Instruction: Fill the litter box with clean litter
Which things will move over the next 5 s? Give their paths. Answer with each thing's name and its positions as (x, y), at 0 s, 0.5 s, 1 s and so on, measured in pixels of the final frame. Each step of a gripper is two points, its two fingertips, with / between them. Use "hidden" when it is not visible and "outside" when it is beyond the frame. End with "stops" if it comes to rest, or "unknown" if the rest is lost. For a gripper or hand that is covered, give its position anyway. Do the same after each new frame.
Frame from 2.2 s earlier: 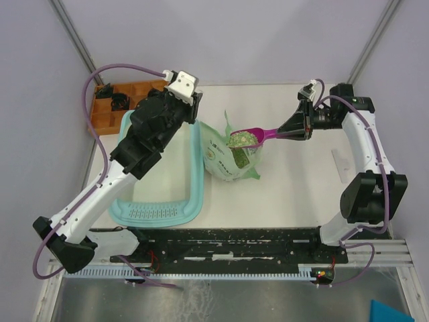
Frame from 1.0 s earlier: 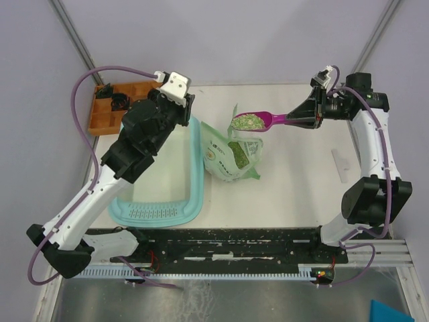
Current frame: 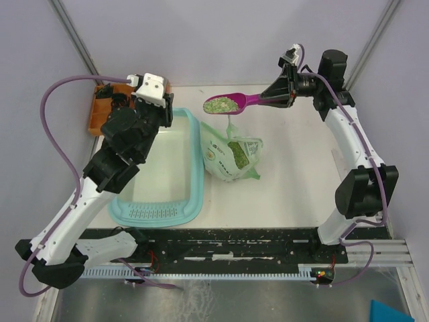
magenta plastic scoop: (233, 103) (213, 106) (183, 124) (162, 144) (158, 149) (155, 153) (164, 162) (172, 154) (177, 134) (178, 122) (177, 115)
robot's left gripper: (162, 90)/(172, 93) (145, 91)/(159, 92) (138, 94)/(151, 95) (129, 98)/(141, 99) (142, 99)/(154, 100) (136, 98)/(149, 99) (136, 97)/(148, 98) (136, 99)/(148, 100) (137, 100)/(150, 101) (144, 103)/(156, 104) (145, 105)/(157, 107)
robot's right gripper: (259, 98)/(258, 102) (240, 99)/(239, 102) (208, 113)/(208, 116) (185, 129)/(185, 132) (173, 137)/(173, 140) (172, 141)/(173, 144) (179, 151)/(182, 152) (184, 145)/(187, 144) (189, 131)/(192, 128) (191, 118)/(194, 115) (186, 118)/(188, 113)

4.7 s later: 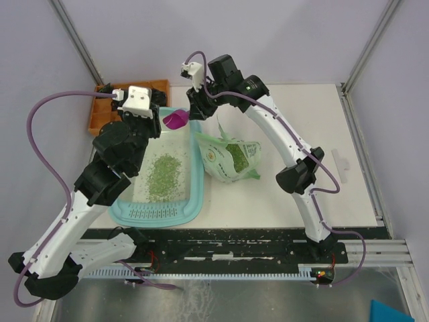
magenta plastic scoop: (178, 119) (188, 107) (247, 68) (279, 85) (271, 117) (261, 150) (260, 152) (257, 152) stops
robot's left gripper: (145, 104)/(157, 105) (145, 105)/(160, 107) (179, 101)/(195, 107) (199, 94)/(213, 102) (207, 94)/(221, 103) (207, 103)/(220, 113) (208, 116)/(221, 128) (198, 123)/(212, 143) (202, 126)/(213, 147) (211, 119)/(219, 139) (215, 139)/(215, 139)
robot's right gripper: (189, 118)/(191, 114) (192, 108)/(195, 104) (254, 71)/(259, 69) (292, 85)/(297, 84) (296, 111)/(299, 110) (281, 146)/(283, 144) (276, 143)/(279, 141) (269, 142)/(272, 140) stops

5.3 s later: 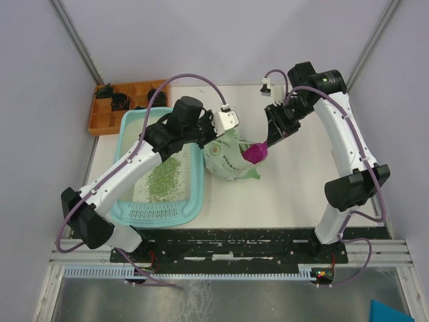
magenta plastic scoop: (256, 152) (252, 152) (249, 151) (252, 142) (254, 139) (258, 146) (260, 151) (252, 148) (246, 146) (244, 146) (238, 144)
green litter bag: (231, 154) (232, 153) (231, 154) (237, 144) (239, 141) (239, 141) (239, 141) (239, 142) (238, 142) (237, 142) (233, 142)
robot's left gripper: (217, 133)/(217, 133) (218, 127)/(218, 127) (219, 127)/(219, 127) (230, 111)/(230, 111) (234, 108)/(234, 108) (238, 105)/(238, 105) (238, 105)/(238, 105) (235, 108)/(235, 108) stops
robot's right gripper: (268, 144)/(272, 143) (256, 146)/(260, 143) (250, 145)/(254, 143) (247, 128)/(251, 126) (254, 126)/(258, 125) (266, 136)/(269, 135) (271, 144)/(275, 143) (265, 131)/(269, 130) (254, 140)/(258, 140) (250, 143)/(254, 142) (245, 143)/(249, 142)

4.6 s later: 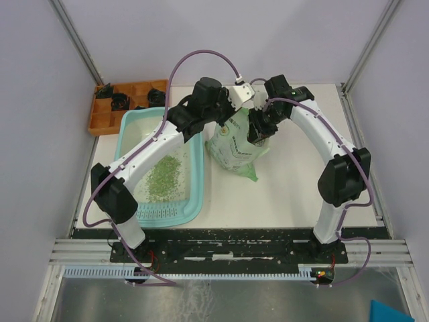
magenta plastic scoop: (243, 146) (235, 144) (232, 142) (230, 140) (231, 140) (232, 138) (237, 137) (244, 137) (251, 136) (257, 135) (264, 133)
robot's left gripper: (234, 110)/(234, 110) (233, 110)/(233, 110) (233, 110)/(233, 110) (233, 111)/(233, 111) (233, 110)/(233, 110) (233, 109)/(233, 109) (229, 109)/(230, 110) (221, 94)/(228, 101) (210, 96)/(219, 104) (203, 95)/(212, 102) (203, 95)/(212, 102)
robot's right gripper: (249, 144)/(253, 142) (244, 142)/(247, 142) (242, 141)/(245, 141) (241, 139)/(244, 140) (239, 132)/(241, 134) (241, 130)/(243, 132) (249, 131)/(251, 132) (258, 134)/(259, 136) (269, 136)/(270, 137) (278, 135)/(279, 137) (287, 133)/(288, 134)

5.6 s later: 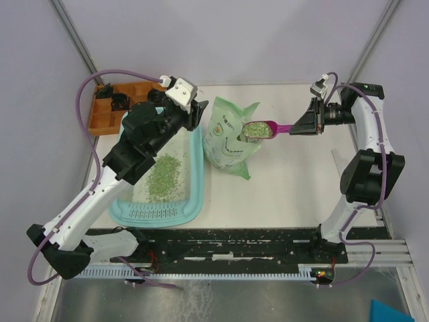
magenta plastic scoop: (267, 129) (271, 125) (271, 121) (271, 116) (259, 108) (246, 100) (228, 103) (201, 115) (175, 130) (166, 137) (163, 140)
robot's left gripper: (198, 94)/(208, 100) (196, 93)/(206, 100) (194, 93)/(204, 99) (191, 94)/(201, 100) (187, 94)/(198, 100) (179, 96)/(190, 102) (161, 97)/(173, 101) (140, 96)/(154, 97) (125, 98)/(138, 97) (123, 98)/(137, 97) (112, 104)/(125, 103)
robot's right gripper: (289, 130)/(289, 131) (293, 126)/(293, 128) (295, 121)/(295, 124) (296, 117)/(296, 120) (289, 111)/(289, 114) (272, 103)/(272, 106) (256, 104)/(255, 107) (228, 113)/(228, 116) (192, 130)/(193, 132) (182, 134)/(183, 136) (179, 140)/(182, 140)

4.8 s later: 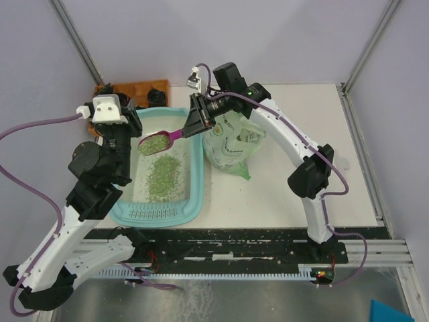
magenta plastic scoop: (161, 141) (164, 138) (162, 123) (163, 127) (164, 133) (166, 129) (197, 97) (263, 65) (286, 99) (267, 123) (267, 121)
robot's left gripper: (119, 100)/(133, 99) (108, 108)/(122, 106) (115, 114)/(127, 112) (119, 117)/(130, 116) (118, 120)/(130, 118) (118, 123)/(129, 121) (131, 118)/(146, 117) (181, 93)/(196, 97) (213, 67)/(228, 74) (237, 73)/(250, 81) (256, 88)/(267, 97)
robot's right gripper: (181, 136)/(183, 137) (180, 136)/(182, 134) (179, 122)/(182, 120) (179, 113)/(182, 110) (177, 135)/(179, 131) (177, 129)/(178, 123) (197, 109)/(200, 104) (283, 73)/(289, 70) (298, 107)/(302, 107) (292, 127)/(293, 125) (291, 118)/(292, 117)

